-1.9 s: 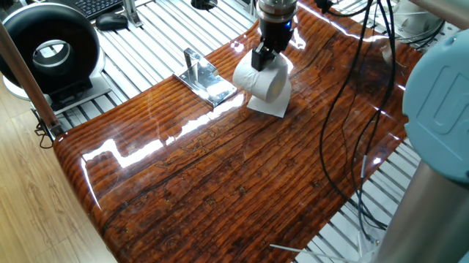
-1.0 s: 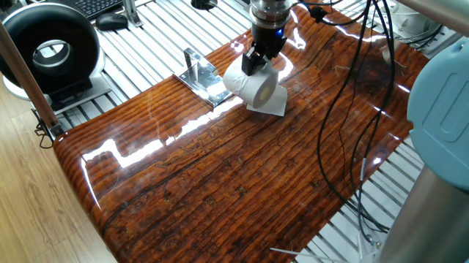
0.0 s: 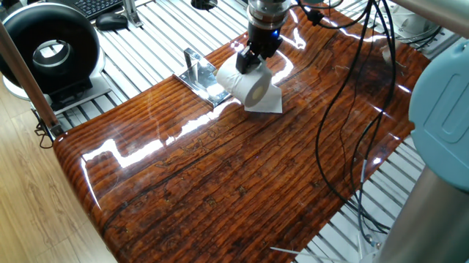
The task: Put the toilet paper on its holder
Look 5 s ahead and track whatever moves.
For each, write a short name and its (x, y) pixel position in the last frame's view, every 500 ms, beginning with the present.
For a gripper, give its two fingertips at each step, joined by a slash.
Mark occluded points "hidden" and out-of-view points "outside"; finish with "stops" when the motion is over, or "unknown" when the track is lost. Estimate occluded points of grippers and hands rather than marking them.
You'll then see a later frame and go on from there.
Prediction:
white toilet paper roll: (244, 80) (243, 80) (243, 80) (243, 80) (236, 80) (232, 80) (232, 80) (232, 80) (232, 80) (222, 74) (220, 73)
gripper: (255, 69)/(256, 69) (252, 69)/(252, 69) (243, 69)/(244, 69) (239, 70)/(239, 70) (241, 69)/(241, 69) (243, 69)/(243, 69) (240, 69)/(240, 69) (234, 67)/(235, 66) (230, 61)/(230, 61) (228, 59)/(228, 59) (229, 57)/(230, 57)

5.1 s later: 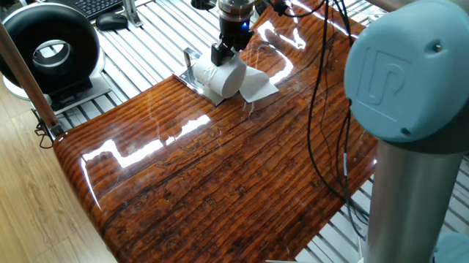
white toilet paper roll: (220, 73) (219, 72) (217, 69) (217, 69) (217, 69) (213, 67) (213, 67) (197, 56) (195, 59) stops
gripper: (228, 59)/(228, 59) (229, 56)/(230, 56) (228, 57)/(229, 57) (226, 58)/(226, 57) (225, 57)/(225, 57) (221, 55)/(222, 55) (218, 51)/(218, 51) (208, 45)/(208, 44) (201, 45)/(205, 43) (204, 50)/(215, 43) (212, 51)/(222, 43)

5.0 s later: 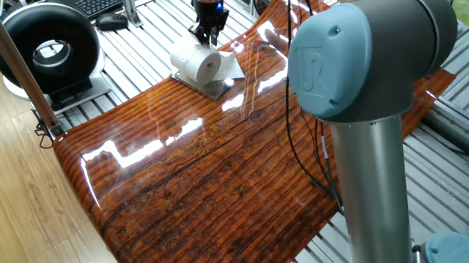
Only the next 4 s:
gripper: (203, 50)/(214, 42) (210, 51)/(220, 44) (218, 47)/(225, 41) (228, 42)/(231, 40) (229, 45)/(229, 45) (214, 52)/(214, 52) (205, 54)/(205, 53) (198, 51)/(198, 51) (210, 53)/(210, 53)

